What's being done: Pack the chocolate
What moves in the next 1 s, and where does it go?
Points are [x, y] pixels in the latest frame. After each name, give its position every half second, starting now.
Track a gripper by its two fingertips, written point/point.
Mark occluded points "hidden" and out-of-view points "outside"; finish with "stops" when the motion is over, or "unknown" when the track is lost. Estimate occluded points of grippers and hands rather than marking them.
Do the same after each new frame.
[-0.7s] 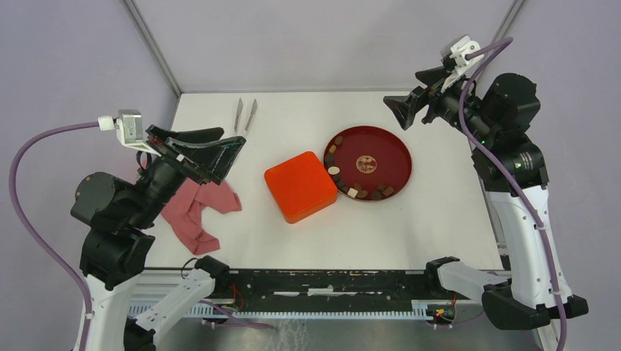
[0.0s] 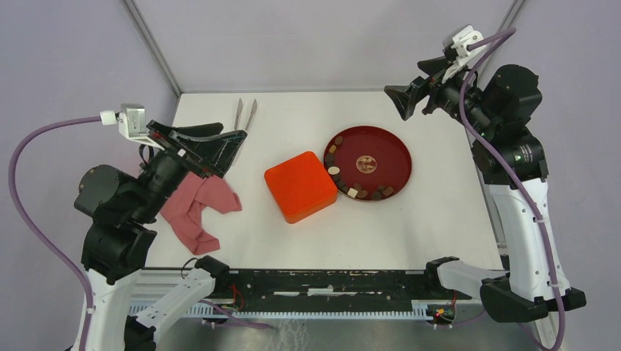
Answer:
robot's right gripper: [388, 84]/[419, 62] [400, 67]/[435, 46] unknown

